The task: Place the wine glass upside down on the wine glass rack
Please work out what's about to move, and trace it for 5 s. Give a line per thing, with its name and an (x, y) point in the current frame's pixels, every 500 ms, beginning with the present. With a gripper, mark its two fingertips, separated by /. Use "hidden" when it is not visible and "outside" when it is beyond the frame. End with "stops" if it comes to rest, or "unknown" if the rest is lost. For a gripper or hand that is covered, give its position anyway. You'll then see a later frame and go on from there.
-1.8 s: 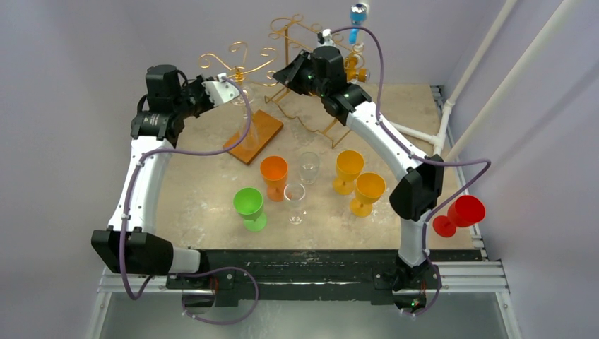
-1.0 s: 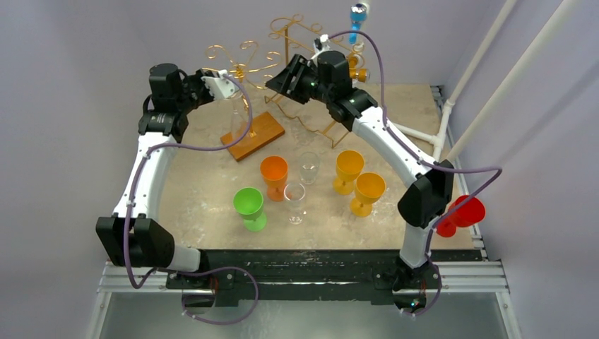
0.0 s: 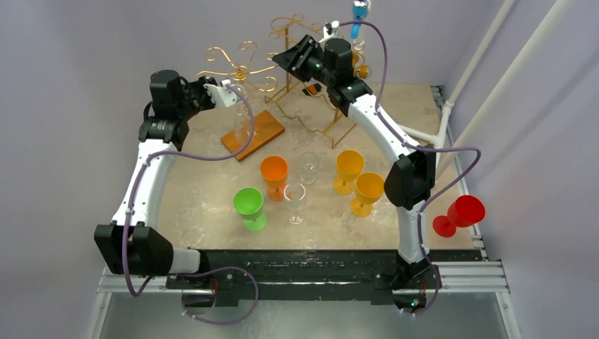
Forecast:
clear champagne flute: (241, 113) (239, 115) (237, 116) (232, 112) (229, 111) (226, 111) (223, 111) (220, 112) (218, 112) (216, 106) (214, 100)
robot's left gripper: (208, 82)/(209, 84) (203, 84)/(204, 87) (203, 84)/(205, 87) (203, 75)/(205, 78) (207, 66)/(209, 68) (195, 57)/(205, 73) (175, 53)/(196, 75) (139, 22)/(175, 42) (137, 50)/(174, 66) (143, 65)/(181, 76) (157, 68)/(192, 79)
robot's right gripper: (274, 58)/(282, 64) (273, 58)/(279, 63) (274, 60)/(276, 61) (277, 70)/(279, 72) (277, 82)/(279, 84) (276, 82)/(278, 85) (267, 84)/(270, 87) (268, 88)/(271, 91) (267, 87)/(272, 91) (267, 86)/(286, 100) (282, 79)/(304, 90)

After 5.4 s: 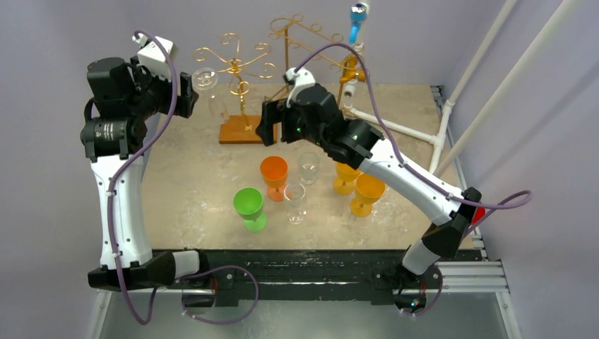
orange wine glass: (274, 177) (274, 177) (273, 171) (266, 135) (261, 98) (247, 114) (238, 126) (234, 134) (235, 131) (236, 125) (254, 104)
robot's left gripper: (170, 84)/(197, 94) (177, 108)/(203, 118) (176, 109)/(203, 119) (190, 111)/(213, 122) (211, 118)/(228, 128) (218, 118)/(223, 120) (205, 102)/(206, 103) (204, 104)/(205, 106) (208, 100)/(209, 103) (210, 97)/(211, 99) (189, 68)/(219, 105)
robot's right gripper: (259, 128)/(287, 120) (255, 176)/(272, 164) (262, 176)/(262, 176) (265, 128)/(265, 127) (265, 100)/(265, 100) (248, 116)/(248, 116) (248, 148)/(271, 125) (247, 138)/(267, 115) (231, 160)/(245, 138) (231, 155)/(241, 139) (246, 134)/(259, 120)

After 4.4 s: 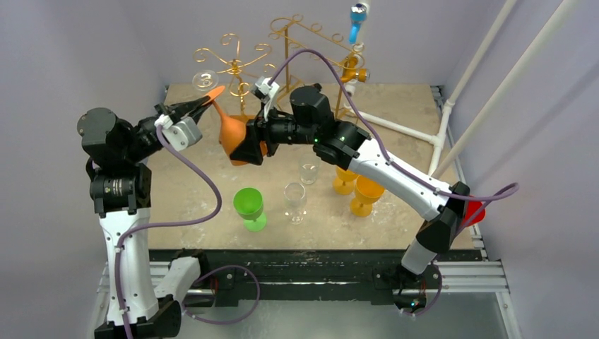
orange wine glass: (234, 127) (251, 107) (265, 92) (259, 98) (253, 93) (250, 99) (246, 103) stops
robot's left gripper: (210, 98)/(211, 100) (192, 71)/(221, 108) (173, 60)/(208, 87) (171, 68)/(206, 93) stops
robot's right gripper: (231, 156)/(241, 140) (241, 140)/(253, 125) (259, 117)/(276, 106) (256, 117)/(273, 107) (249, 114)/(265, 104) (241, 124)/(256, 112) (244, 126)/(259, 113) (244, 130)/(259, 117) (241, 132)/(255, 117) (243, 130)/(257, 117) (241, 132)/(260, 116)

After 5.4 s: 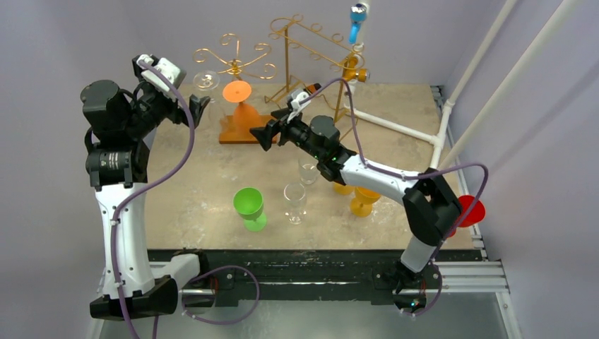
robot's left gripper: (175, 72)/(209, 96) (182, 79)/(213, 101) (178, 79)/(210, 101) (177, 79)/(210, 101) (177, 79)/(210, 101) (178, 79)/(210, 101) (182, 85)/(209, 104) (185, 90)/(207, 106) (190, 86)/(210, 100) (211, 76)/(228, 91) (202, 63)/(221, 80)
robot's right gripper: (251, 129)/(271, 113) (253, 72)/(281, 63) (243, 90)/(269, 81) (247, 88)/(270, 81) (261, 78)/(284, 72) (272, 66)/(291, 64) (271, 66)/(284, 66) (272, 67)/(275, 67) stops

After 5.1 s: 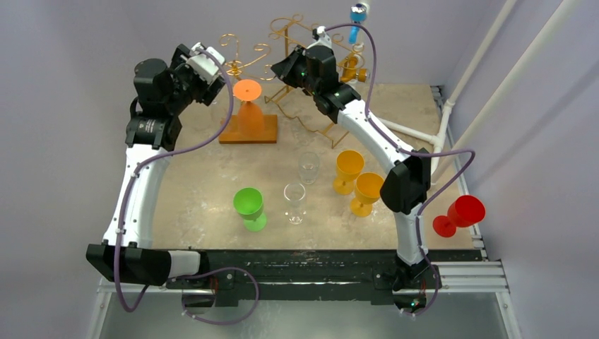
clear champagne flute: (214, 100) (214, 100) (214, 102) (214, 104) (212, 103) (211, 105) (210, 103) (209, 100) (204, 101) (199, 100) (197, 97)
orange wine glass: (249, 108) (249, 108) (250, 109) (248, 110) (248, 111) (248, 110) (246, 109) (241, 108) (231, 110) (221, 113) (216, 115)
robot's left gripper: (197, 60)/(218, 78) (196, 76)/(212, 91) (203, 82)/(217, 99) (206, 42)/(221, 56) (209, 42)/(212, 43) (184, 49)/(197, 56) (190, 56)/(200, 62) (191, 51)/(200, 56) (186, 49)/(195, 54) (188, 41)/(196, 46) (188, 37)/(203, 46)
robot's right gripper: (273, 68)/(274, 69) (273, 68)/(274, 69) (273, 69)/(275, 70) (273, 70)/(274, 71) (272, 70)/(274, 71) (272, 70)/(274, 71) (272, 70)/(274, 71) (269, 71)/(271, 72) (258, 80)/(260, 81) (247, 89)/(251, 90) (246, 83)/(267, 91)

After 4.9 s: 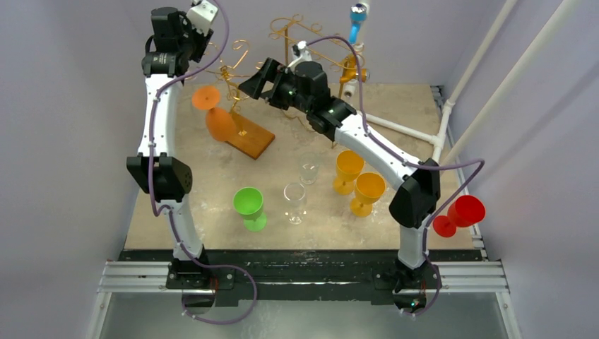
orange wine glass: (216, 114) (214, 116) (212, 116) (214, 114) (215, 115) (215, 115) (214, 114) (206, 112) (197, 112) (188, 108) (190, 106)
robot's left gripper: (189, 38)/(201, 45) (178, 23)/(201, 36) (205, 42)/(218, 52) (209, 52)/(221, 61) (202, 43)/(213, 50) (205, 45)/(214, 52) (204, 40)/(213, 47) (206, 38)/(215, 45) (209, 39)/(217, 45) (210, 36)/(224, 47) (197, 30)/(224, 51)
robot's right gripper: (241, 86)/(262, 94) (260, 63)/(281, 71) (265, 69)/(279, 74) (263, 64)/(271, 69) (266, 67)/(269, 68) (266, 67)/(268, 68) (265, 68)/(268, 69) (261, 75)/(264, 78) (251, 85)/(255, 87) (244, 90)/(251, 94) (247, 94)/(260, 100)

